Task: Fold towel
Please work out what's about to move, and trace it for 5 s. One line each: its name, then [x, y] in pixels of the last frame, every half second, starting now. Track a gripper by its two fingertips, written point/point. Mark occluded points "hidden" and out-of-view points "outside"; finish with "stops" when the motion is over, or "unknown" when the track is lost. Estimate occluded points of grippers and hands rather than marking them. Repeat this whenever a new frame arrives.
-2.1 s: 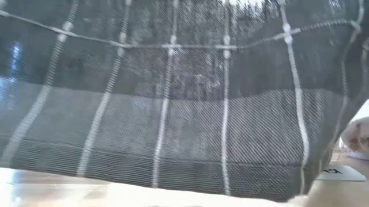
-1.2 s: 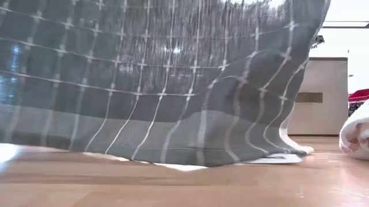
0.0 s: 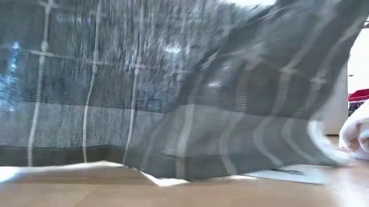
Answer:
gray checked towel: [173, 81] [184, 103] [161, 106] [143, 108] [139, 111] [141, 114] [140, 115] [134, 114] [128, 114] [129, 110] [129, 87]
left gripper: outside outside outside outside [111, 12]/[112, 10] [121, 13]/[122, 11] [120, 14]/[122, 12] [114, 14]/[115, 13] outside [83, 39]/[85, 37] outside
right gripper: outside outside outside outside outside outside outside [184, 15]/[186, 17] [193, 39]/[195, 42] [205, 60]/[207, 62] outside

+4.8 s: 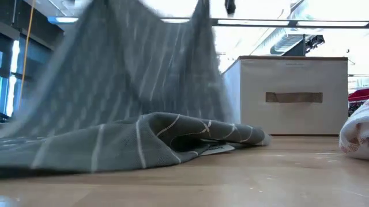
gray checked towel: [127, 98] [133, 72] [159, 77] [185, 82] [186, 91] [182, 98] [184, 95] [184, 93] [184, 89] [179, 98] [182, 101]

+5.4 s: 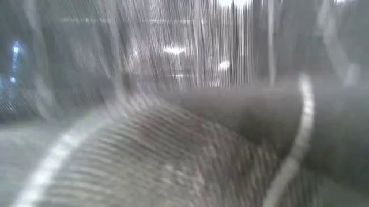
gray checked towel: [184, 103] [180, 111] [175, 118] [171, 128] [170, 134] [174, 135] [172, 131] [174, 131] [179, 132] [173, 124] [179, 124]
left gripper: outside outside outside outside [107, 22]/[108, 21] [102, 23]/[104, 21] [60, 21]/[63, 20] [59, 30]/[62, 28] [74, 41]/[77, 40] [45, 26]/[48, 25] [28, 29]/[31, 27]
right gripper: outside outside outside outside [219, 2]/[220, 5] outside [249, 10]/[251, 12] outside outside outside outside

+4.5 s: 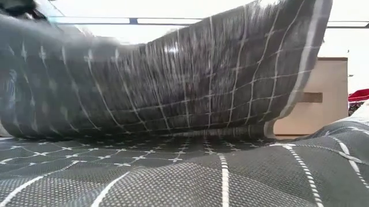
gray checked towel: [173, 124] [179, 124] [184, 117] [184, 116] [184, 118] [182, 138] [177, 158] [166, 158] [155, 158] [148, 158] [147, 158]
white patterned towel: [362, 132] [362, 132] [362, 132] hidden hidden hidden [362, 132] [361, 132] [361, 132] [361, 132] [348, 131]
left gripper: [45, 26]/[48, 25] [28, 29]/[31, 27] outside outside outside outside [22, 78]/[36, 40] [14, 106]/[24, 85] [6, 134]/[13, 129] [51, 96]/[57, 77] [73, 86]/[74, 59]
right gripper: outside outside outside outside outside outside [282, 55]/[336, 68] [271, 52]/[305, 68] [261, 49]/[273, 68] [325, 52]/[347, 59] [348, 112]/[359, 116]

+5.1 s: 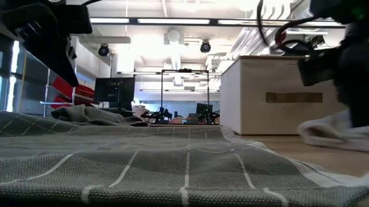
gray checked towel: [147, 158] [147, 158] [147, 158] [154, 159] [168, 159] [173, 159] stops
left gripper: [76, 87]/[76, 58] [67, 82]/[71, 61] [57, 79]/[69, 62] [40, 80]/[69, 62] [41, 82]/[69, 62] [64, 73]/[74, 54] [71, 64]/[78, 46] [70, 63]/[78, 44] [74, 64]/[80, 47] [78, 66]/[82, 49] [81, 69]/[83, 49]
right gripper: [349, 126]/[357, 131] [288, 77]/[311, 83] [241, 79]/[274, 78] [246, 120]/[273, 134] [278, 79]/[299, 104] [284, 55]/[293, 76] [275, 78]/[276, 96] [266, 106]/[268, 116] [263, 117]/[266, 126] [259, 128]/[263, 135] [258, 136]/[262, 139]

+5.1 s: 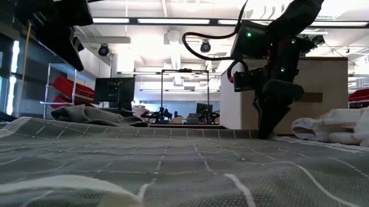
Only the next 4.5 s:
gray checked towel: [173, 160] [172, 160] [172, 160] [172, 160] [172, 160] [172, 160] [172, 160] [172, 160] [172, 160] [175, 149]
left gripper: [82, 70]/[84, 48] [76, 112]/[80, 103] [42, 125]/[54, 122] [39, 117]/[50, 118] [35, 126]/[48, 122] [37, 129]/[49, 126] [42, 132]/[53, 130] [34, 135]/[40, 134] [29, 137]/[32, 136] [53, 118]/[56, 117]
right gripper: [258, 137]/[262, 139] [257, 137]/[260, 139] [255, 137]/[259, 139] [255, 137]/[259, 139] [255, 137]/[258, 139] [255, 137]/[258, 139] [255, 137]/[258, 139] [255, 137]/[258, 139] [254, 137]/[257, 139] [260, 108]/[263, 110]

